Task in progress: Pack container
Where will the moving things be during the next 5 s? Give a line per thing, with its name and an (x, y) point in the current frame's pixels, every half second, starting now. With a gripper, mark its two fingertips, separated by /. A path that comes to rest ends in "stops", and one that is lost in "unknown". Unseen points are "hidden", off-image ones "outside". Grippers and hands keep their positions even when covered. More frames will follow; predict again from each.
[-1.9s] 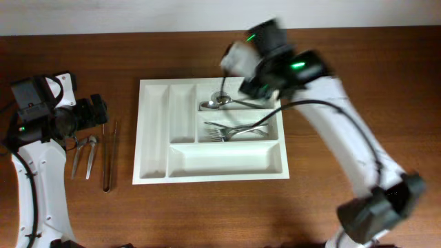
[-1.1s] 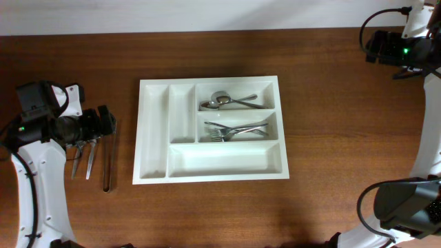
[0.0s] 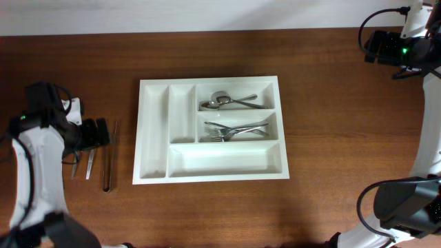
metal tongs: (109, 156) (109, 156) (111, 155) (110, 148) (112, 133) (129, 116) (143, 104) (150, 111) (154, 115) stops
robot's left gripper: (74, 149)/(108, 137) (97, 155)/(122, 148) (104, 161)/(124, 156) (110, 159)/(116, 157) (94, 129)/(98, 128) (136, 105)/(140, 105) (147, 106)/(151, 106) (146, 111)/(168, 113) (123, 83)/(153, 85) (37, 82)/(79, 77) (39, 125)/(76, 122)

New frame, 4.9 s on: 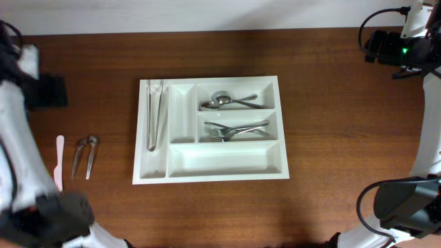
small metal teaspoon: (91, 155) (91, 155) (91, 155) (92, 155) (94, 150) (112, 119) hidden hidden (187, 110) stops
robot's left gripper: (24, 110)/(65, 105) (69, 141)/(91, 139) (85, 147)/(102, 145) (93, 151)/(103, 150) (99, 153)/(99, 153) (114, 107)/(114, 107) (169, 102)/(169, 102) (178, 103)/(178, 103) (168, 113)/(187, 114) (105, 128)/(127, 132) (64, 152)/(84, 152)

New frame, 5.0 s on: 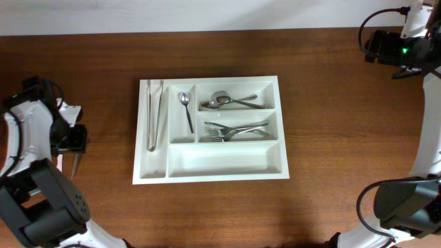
small metal teaspoon: (78, 156) (76, 156) (76, 156) (76, 154) (81, 158) (131, 103) (174, 104) (186, 115) (184, 116) stops
robot's left gripper: (64, 152)/(84, 152) (63, 151)/(86, 154) (68, 151)/(86, 155) (78, 155)/(86, 156) (84, 156)/(85, 156) (132, 98)/(134, 99) (186, 103)/(187, 103) (187, 111)/(192, 112) (181, 118)/(192, 118) (134, 112)/(148, 116) (88, 134)/(105, 137)

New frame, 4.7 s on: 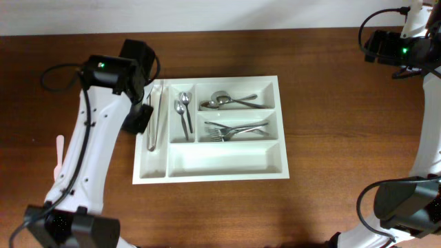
robot's left gripper: (118, 124)/(130, 128) (61, 147)/(89, 146) (76, 158)/(103, 155) (76, 157)/(106, 153) (77, 157)/(106, 153) (67, 137)/(99, 131) (70, 144)/(97, 138) (40, 156)/(64, 151) (48, 169)/(69, 166) (48, 165)/(67, 162) (58, 161)/(64, 160)

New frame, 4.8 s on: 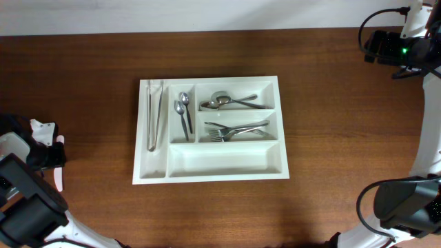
pale pink plastic knife: (59, 163) (59, 163) (76, 135) (154, 116) (205, 143) (209, 158) (212, 163) stops
robot's left gripper: (53, 163)/(66, 161) (61, 160)/(62, 160) (79, 129)/(81, 129) (164, 115)/(165, 116) (209, 141)/(209, 143) (216, 138)/(217, 150) (189, 95)/(206, 125) (46, 91)/(91, 96) (30, 98)/(76, 99) stops

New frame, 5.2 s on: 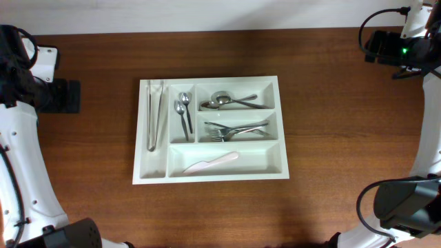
robot's right gripper: (367, 46)/(404, 52) (368, 47)/(405, 53) (377, 31)/(422, 35) (391, 59)/outside (348, 129)/(397, 123) (319, 154)/(358, 147) (313, 161)/(350, 155) (311, 164)/(346, 159) stops

